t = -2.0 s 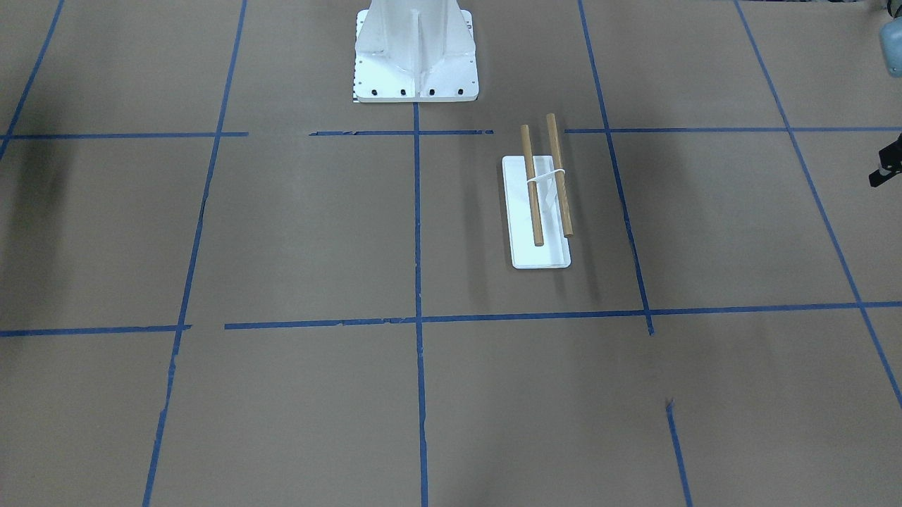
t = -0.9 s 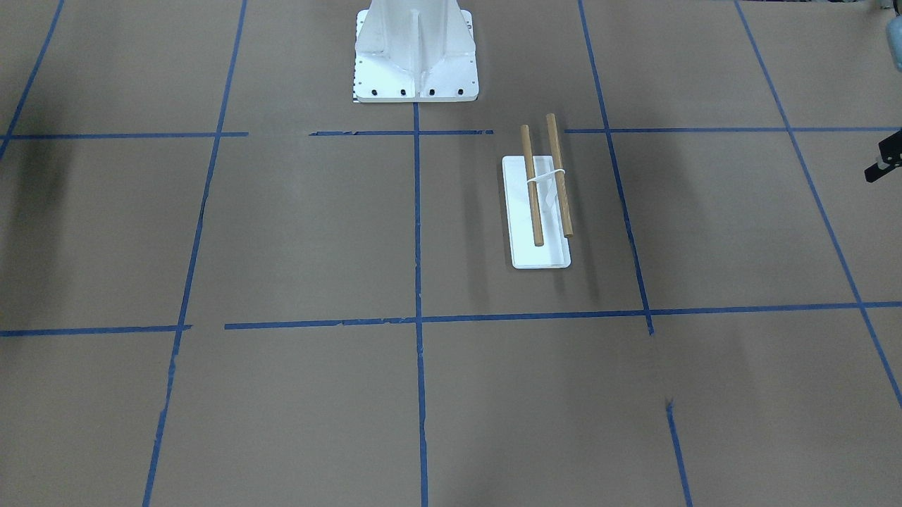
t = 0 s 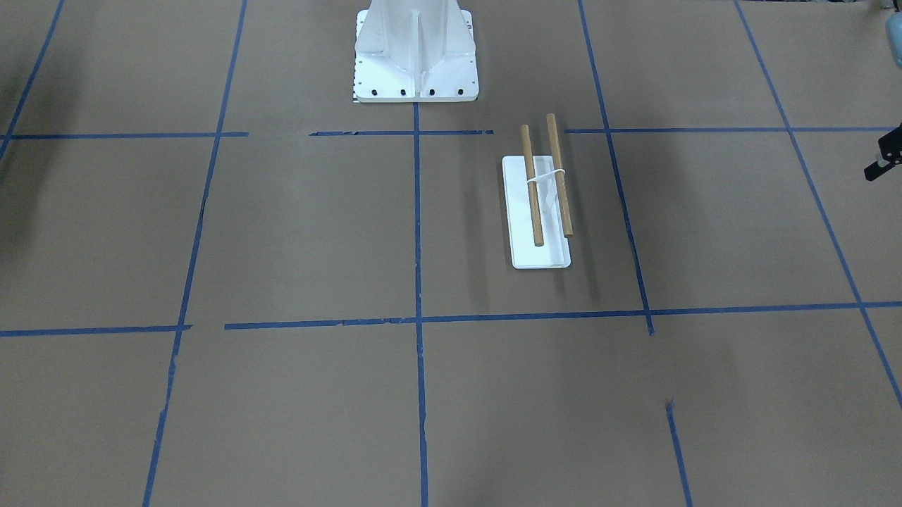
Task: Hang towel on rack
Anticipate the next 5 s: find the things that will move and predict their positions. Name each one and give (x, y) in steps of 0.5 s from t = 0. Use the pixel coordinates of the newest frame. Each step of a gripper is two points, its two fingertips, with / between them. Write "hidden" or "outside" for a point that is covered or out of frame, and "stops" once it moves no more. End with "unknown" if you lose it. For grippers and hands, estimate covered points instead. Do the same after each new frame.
robot's left gripper: outside/(869, 178) outside/(868, 175) outside/(867, 173) outside/(868, 173) outside/(870, 173) outside/(872, 173) outside/(860, 173) (812, 193)/(770, 170) (685, 198)/(642, 179) (547, 182)/(504, 178) (500, 170)/(457, 174)
robot's right gripper: outside outside outside outside outside outside outside (37, 217)/(36, 217) (279, 176)/(279, 176) (394, 134)/(393, 134) (423, 125)/(422, 125)

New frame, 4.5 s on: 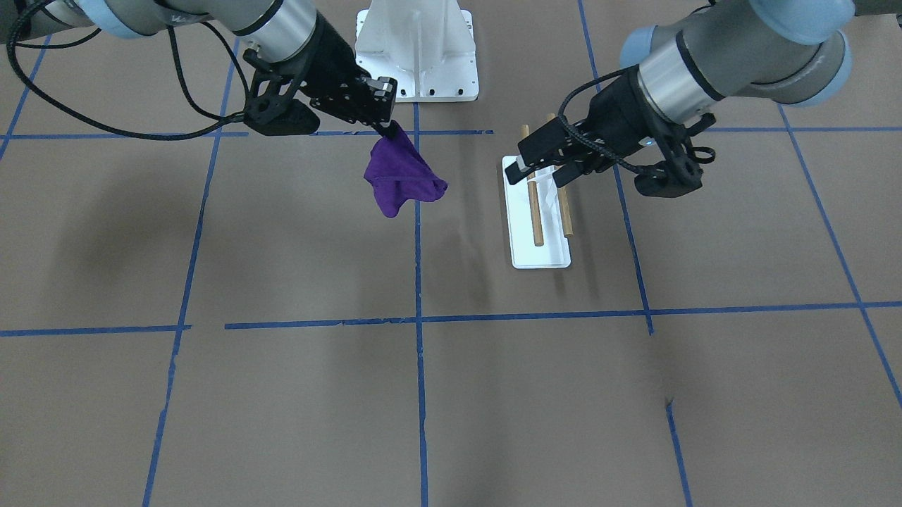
purple towel: (402, 175) (410, 173) (419, 171) (428, 169) (434, 172) (446, 186) (458, 200) (473, 212) (521, 208) (551, 207) (550, 209)
robot's left gripper: (553, 182)/(509, 178) (502, 171)/(458, 174) (482, 169)/(446, 185) (470, 164)/(439, 186) (467, 162)/(438, 184) (452, 173)/(448, 176) (452, 175)/(452, 175) (478, 190)/(477, 191) (542, 189)/(541, 189) (600, 195)/(599, 195) (608, 206)/(602, 206)
robot's right gripper: (389, 135)/(389, 135) (422, 125)/(421, 125) (429, 125)/(428, 125) (431, 126)/(430, 126) (435, 128)/(435, 129) (436, 125)/(436, 125) (437, 122)/(427, 125) (402, 110)/(358, 124) (339, 135)/(288, 145) (317, 153)/(267, 159) (305, 160)/(256, 164)

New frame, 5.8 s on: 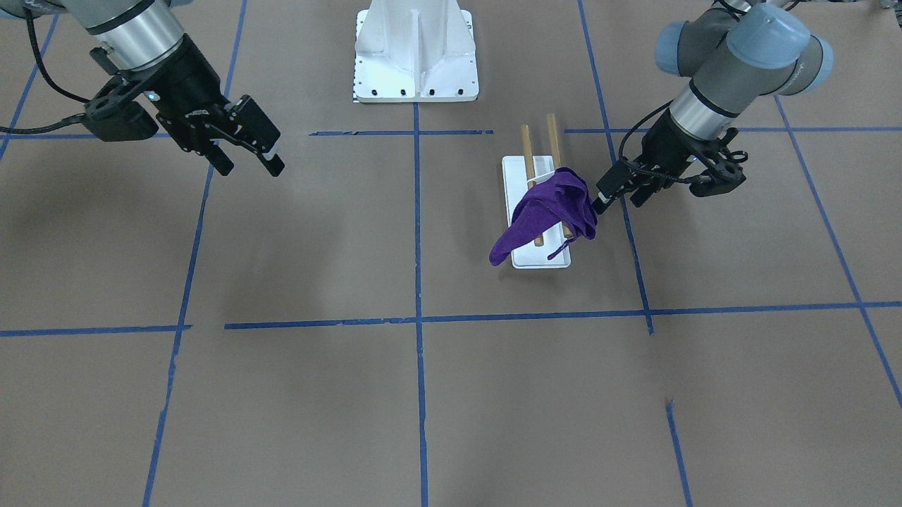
robot's left gripper: (633, 205)/(597, 210) (691, 222)/(647, 219) (819, 231)/(763, 218) outside/(900, 210) outside outside outside outside outside stops
robot's right gripper: (277, 174)/(228, 175) (181, 206)/(130, 200) (46, 227)/outside outside outside outside outside outside outside outside outside

